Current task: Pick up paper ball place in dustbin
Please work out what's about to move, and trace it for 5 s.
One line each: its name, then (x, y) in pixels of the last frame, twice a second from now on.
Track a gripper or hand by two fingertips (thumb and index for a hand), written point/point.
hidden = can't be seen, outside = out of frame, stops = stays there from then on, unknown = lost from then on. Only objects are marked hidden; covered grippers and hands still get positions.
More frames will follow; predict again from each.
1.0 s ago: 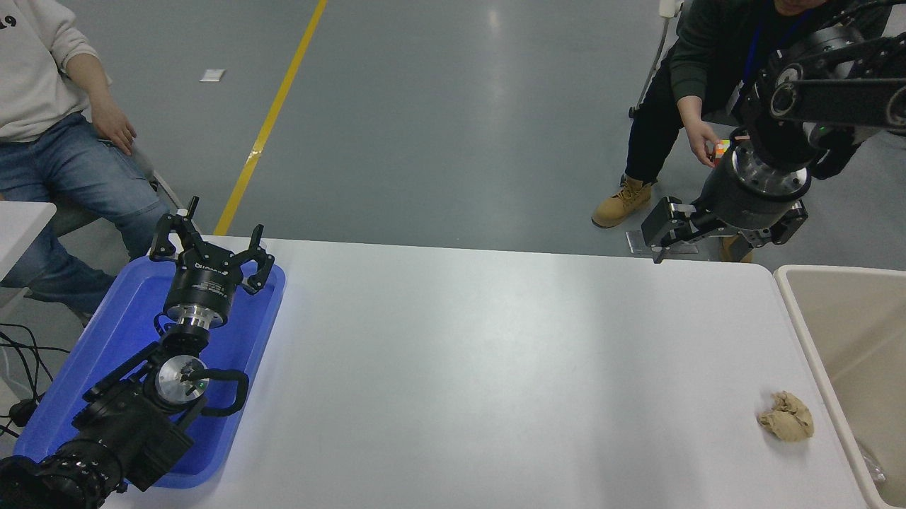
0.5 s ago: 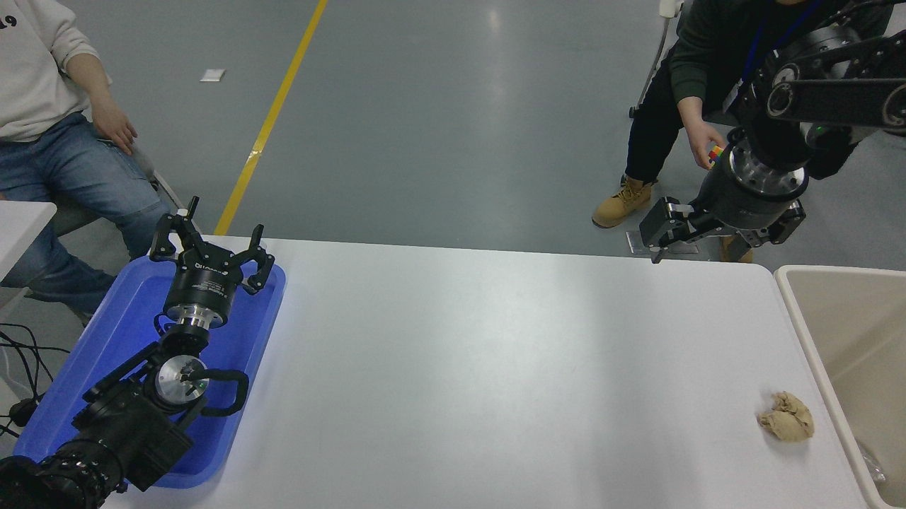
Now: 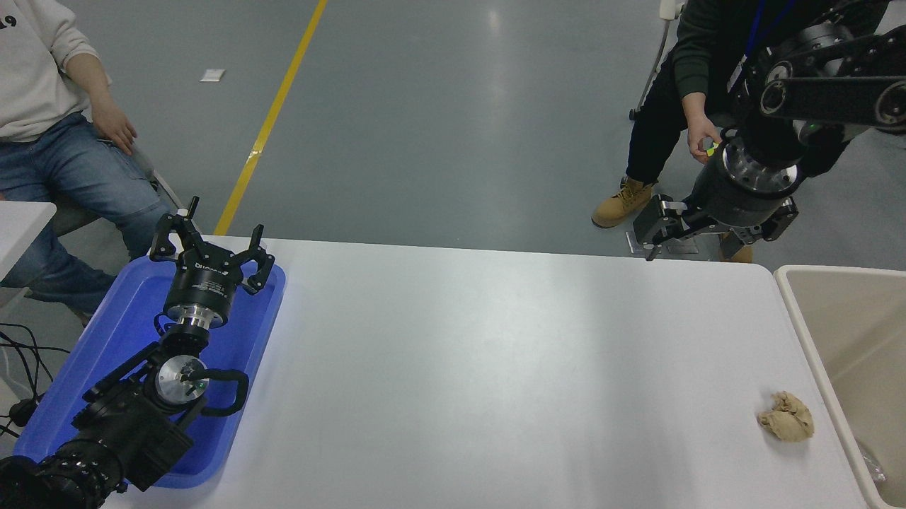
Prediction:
crumpled brown paper ball: (787, 417) (787, 417) (787, 417) (787, 417) (787, 417) (787, 417) (787, 417) (787, 417) (789, 420) (799, 402) (817, 349)
Rubik's cube: (715, 146) (729, 118) (738, 116) (740, 127) (740, 148) (745, 165) (743, 187) (734, 233) hidden hidden hidden
left hand of person in dark green: (719, 140)/(706, 160) (730, 106)/(718, 129) (739, 103)/(724, 126) (741, 114)/(727, 138) (740, 134)/(726, 158) (744, 149)/(732, 174) (743, 157)/(726, 182) (718, 165)/(705, 187) (709, 182)/(698, 209) (706, 196)/(696, 226) (709, 195)/(700, 224)
right hand of person in dark green: outside outside (745, 105)/(739, 131) (748, 115)/(740, 143) (746, 136)/(736, 164) (750, 155)/(739, 183) (746, 177)/(736, 205) (731, 223)/(733, 247) (718, 252)/(727, 267) stops
robot's right gripper: (653, 253)/(725, 252) (652, 241)/(723, 240) (709, 217)/(783, 222) (847, 215)/outside (851, 290)/outside (829, 345)/(903, 373) (804, 384)/(870, 418) (781, 397)/(841, 436) (792, 430)/(794, 431) (796, 418)/(796, 418) (809, 364)/(809, 364)

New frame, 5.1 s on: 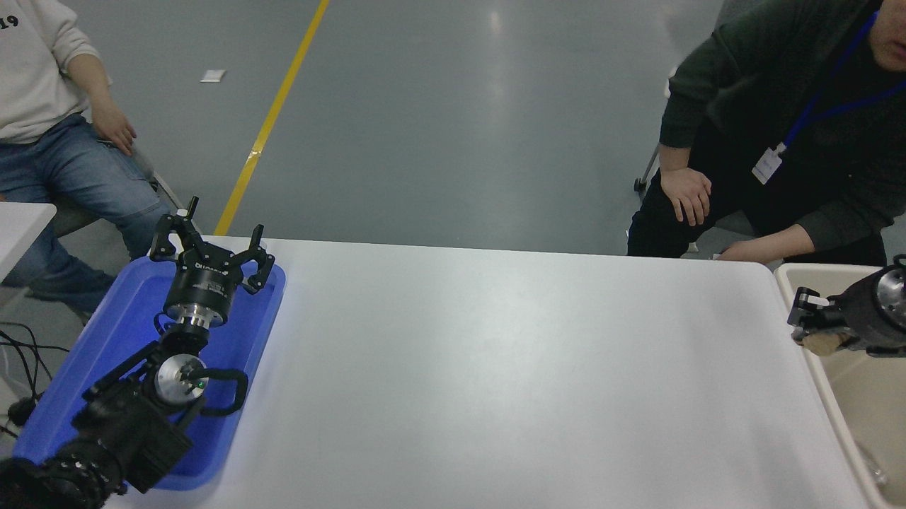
crumpled brown paper ball: (822, 334) (863, 241) (891, 200) hidden hidden hidden hidden hidden hidden hidden hidden
Rubik's cube: hidden hidden (750, 233) (765, 237) (781, 243) (785, 246) (779, 243) stops
left hand of person in dark green: (711, 194)/(702, 222) (715, 181)/(707, 208) (726, 183)/(720, 209) (738, 190)/(732, 215) (741, 193)/(735, 218) stops
right hand of person in dark green: (718, 256)/(729, 270) (714, 240)/(713, 257) (747, 229)/(732, 254) (778, 239)/(749, 257) (793, 241)/(759, 256) (798, 233)/(765, 257) (797, 228)/(761, 258) (789, 218)/(756, 253) (787, 219)/(751, 250) (794, 226)/(753, 249) (787, 229)/(757, 259)
robot's right gripper: (815, 338)/(815, 338) (860, 233)/(860, 233) (885, 208)/(885, 208) outside outside outside outside outside outside (850, 99)/(828, 162) outside/(776, 43)

